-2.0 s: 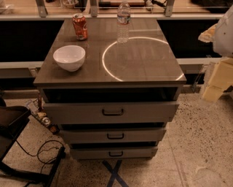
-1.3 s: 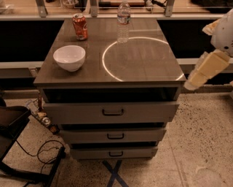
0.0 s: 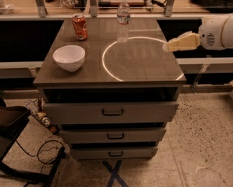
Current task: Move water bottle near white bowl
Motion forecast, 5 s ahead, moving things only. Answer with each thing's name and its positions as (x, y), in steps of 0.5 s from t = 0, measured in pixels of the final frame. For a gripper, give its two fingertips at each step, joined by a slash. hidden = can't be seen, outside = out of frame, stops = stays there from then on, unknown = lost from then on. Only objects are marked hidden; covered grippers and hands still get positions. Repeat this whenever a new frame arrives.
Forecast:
robot gripper: (164, 47)/(203, 18) (161, 44)/(200, 17) (158, 41)/(197, 16) (144, 33)/(179, 10) (134, 28)/(165, 5) (126, 25)/(156, 5) (121, 23)/(150, 8) (119, 23)/(147, 9) (117, 22)/(144, 10) (116, 21)/(140, 11) (116, 20)/(133, 12)

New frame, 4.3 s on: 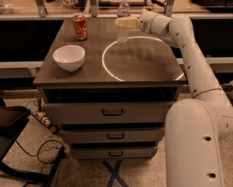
clear plastic water bottle: (123, 23) (123, 23) (123, 22) (122, 22) (120, 23) (123, 15) (127, 10) (129, 9) (125, 16) (117, 26) (110, 33)
robot gripper: (116, 22)/(142, 10) (116, 21)/(135, 11) (116, 19)/(128, 12) (116, 18)/(122, 13) (114, 19)/(120, 14) (117, 10)/(123, 4) (121, 3)/(127, 1) (122, 3)/(128, 1) (117, 9)/(124, 3) (108, 22)/(115, 14) (101, 30)/(108, 22)

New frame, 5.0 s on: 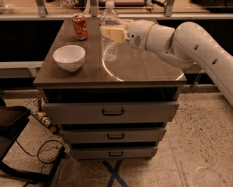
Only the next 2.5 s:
clear plastic water bottle: (110, 33) (106, 39) (103, 46) (100, 50) stops
robot gripper: (101, 30)/(108, 22) (98, 37)/(105, 29) (95, 44)/(102, 35) (92, 49)/(99, 40) stops

